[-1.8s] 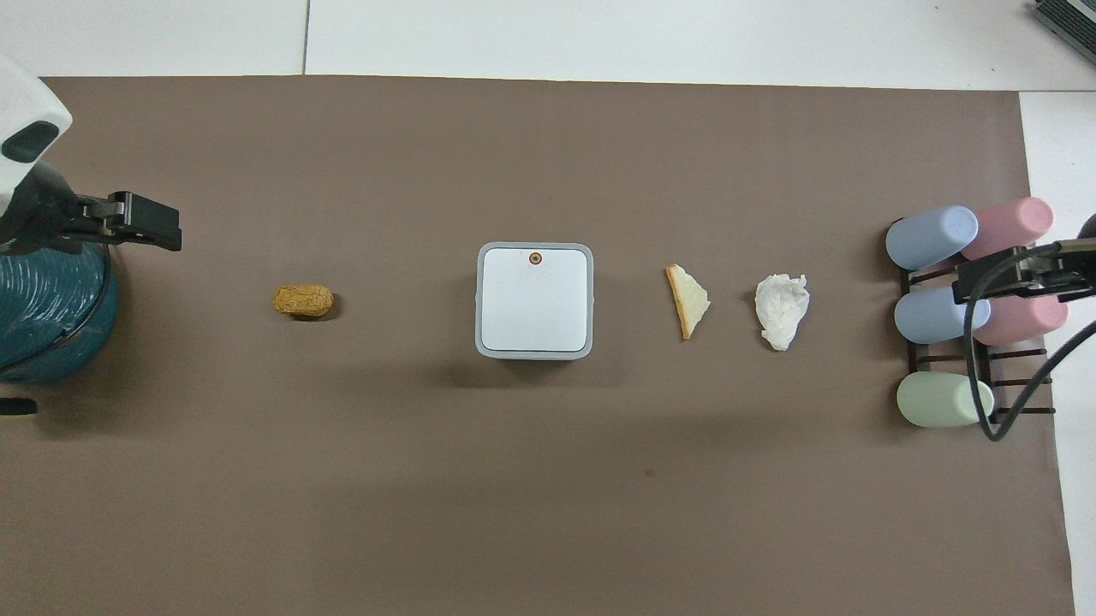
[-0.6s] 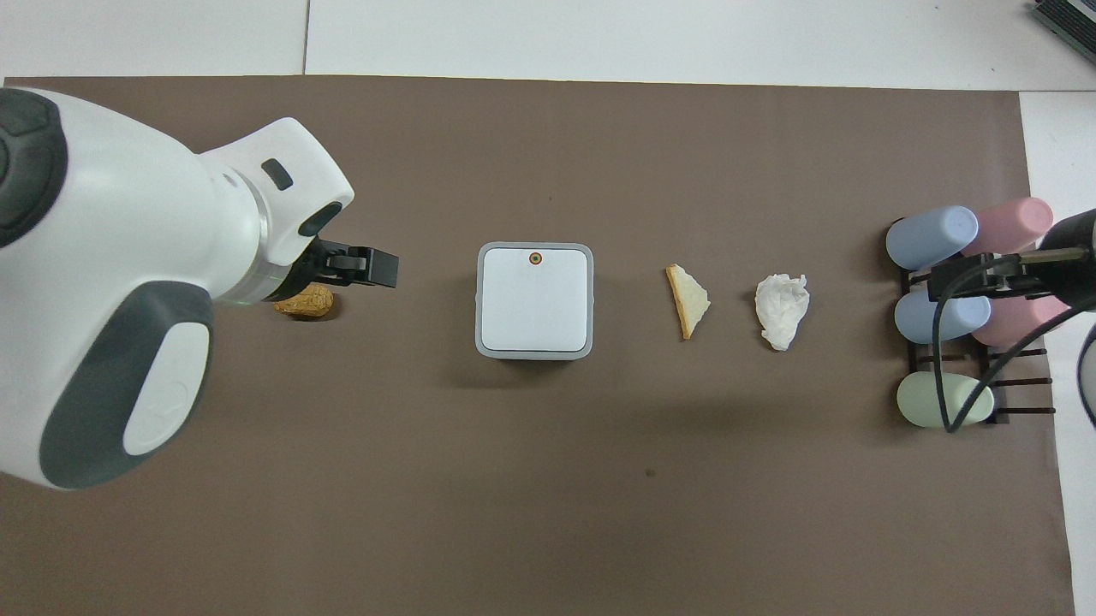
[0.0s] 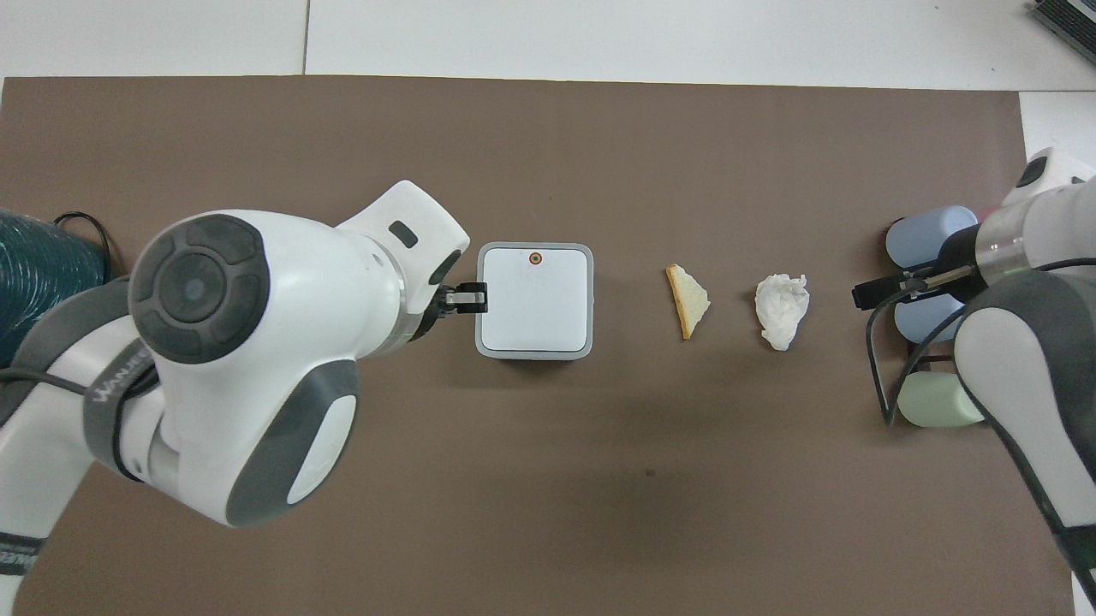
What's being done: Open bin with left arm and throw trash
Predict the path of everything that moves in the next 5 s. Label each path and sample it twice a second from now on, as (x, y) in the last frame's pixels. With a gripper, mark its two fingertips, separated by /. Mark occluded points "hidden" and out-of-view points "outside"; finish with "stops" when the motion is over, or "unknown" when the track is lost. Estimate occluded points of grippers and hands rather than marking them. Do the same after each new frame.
crumpled white tissue: (781, 310) (781, 310) (781, 310) (778, 310) (776, 307) (787, 302) (815, 302) (772, 299) (663, 284) (578, 271) (542, 287)
robot's left gripper: (478, 293)/(476, 293) (526, 271)/(525, 271) (532, 262)/(531, 262) (545, 273)/(544, 273) (548, 274)/(548, 275) (550, 273)/(549, 274) (533, 271)/(533, 271) (455, 261)/(454, 261) (358, 229)/(351, 231) (306, 206)/(243, 219) (297, 255)/(232, 266)
robot's right gripper: (905, 273)/(842, 296) (835, 262)/(787, 294) (810, 280)/(768, 316) (797, 285)/(760, 318) (766, 302)/(761, 306) (783, 294)/(782, 294) (829, 296)/(827, 297) (768, 295)/(765, 296) (655, 278)/(652, 278) (585, 257)/(583, 257) (545, 289)/(533, 288)

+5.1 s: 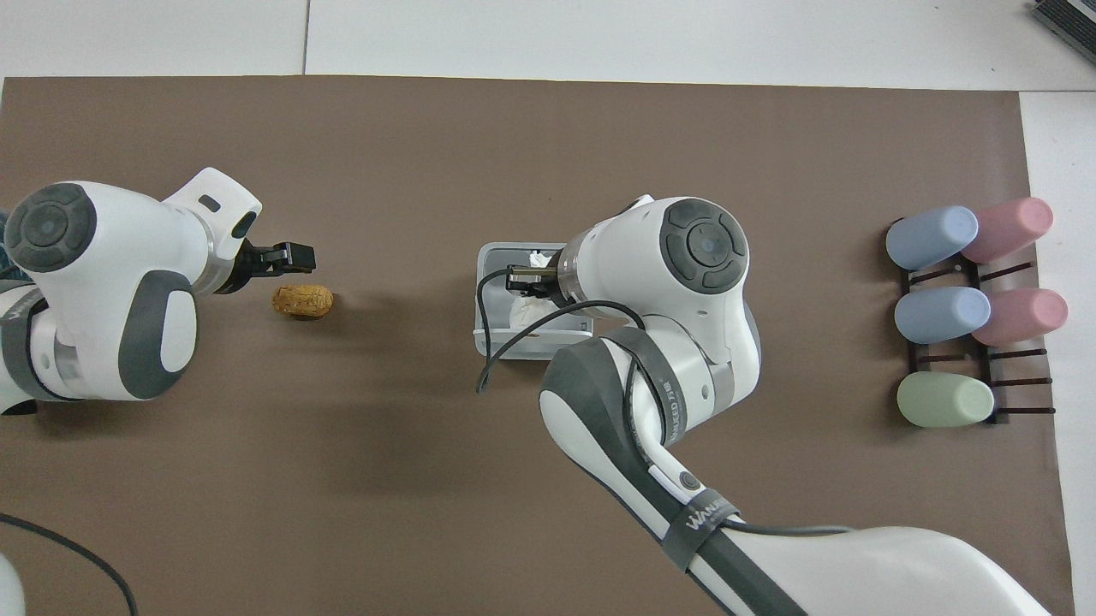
golden brown nugget: (303, 301) (303, 301) (307, 301) (308, 301) (308, 301) (310, 300) (307, 276) (384, 265) (483, 291) (536, 294) (546, 319)
triangular bread piece: hidden hidden (687, 301) (687, 301) (687, 301) (688, 300) (686, 298) (715, 278) (778, 247) (741, 231) (700, 234)
robot's left gripper: (303, 263)/(239, 273) (313, 274)/(253, 288) (325, 278)/(268, 294) (335, 284)/(278, 301) (337, 285)/(280, 301) (333, 284)/(287, 298) (332, 264)/(283, 277) (409, 247)/(356, 265) (507, 271)/(453, 293) (554, 272)/(503, 297) (555, 257)/(493, 289)
robot's right gripper: (550, 291)/(528, 289) (580, 277)/(514, 270) (718, 225)/(652, 218) (734, 245)/(679, 269) (707, 268)/(658, 295) (704, 274)/(657, 301) (684, 281)/(672, 288) (712, 264)/(704, 269) (774, 234)/(766, 238) (736, 215)/(727, 215) (693, 218)/(684, 217)

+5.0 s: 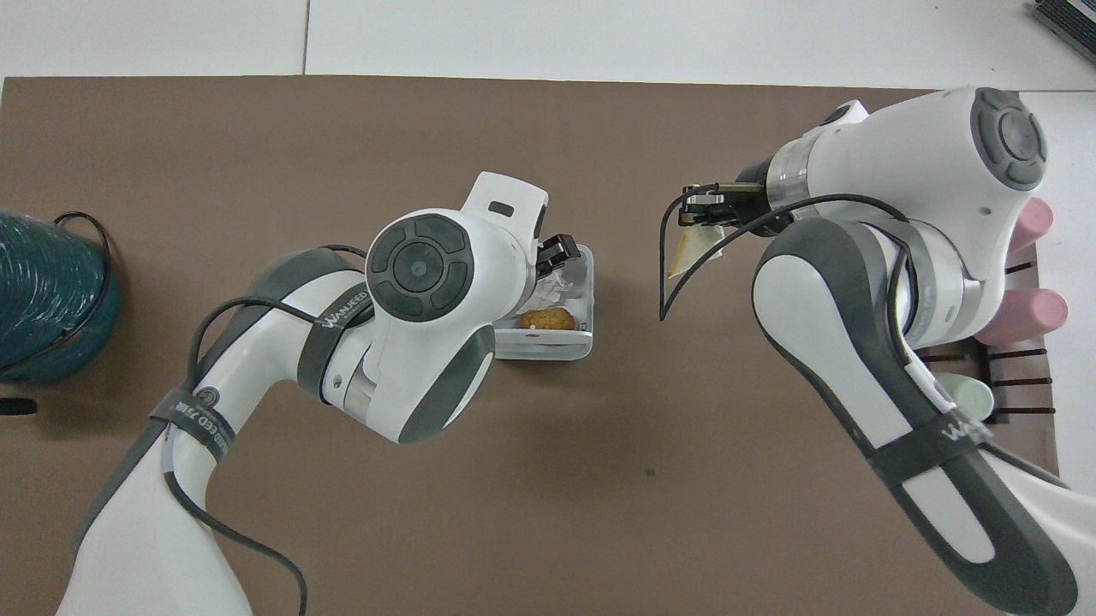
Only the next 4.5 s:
triangular bread piece: (699, 234) (621, 224) (551, 256) (536, 278) (530, 289) stops
robot's left gripper: (555, 256)/(492, 288) (426, 205)/(355, 235) (248, 210)/(161, 221) (178, 248)/(75, 252) (203, 263)/(107, 265) (201, 272)/(105, 274) (200, 271)/(103, 273) (177, 267)/(80, 268) (165, 247)/(66, 248) (124, 224)/(20, 227)
robot's right gripper: (693, 218)/(684, 217) (629, 201)/(620, 198) (552, 235)/(543, 233) (544, 261)/(535, 259) (566, 272)/(521, 264) (647, 228)/(583, 217) (822, 214)/(747, 202) (985, 254)/(895, 240) (1092, 295)/(994, 283) (1070, 302)/(970, 295)

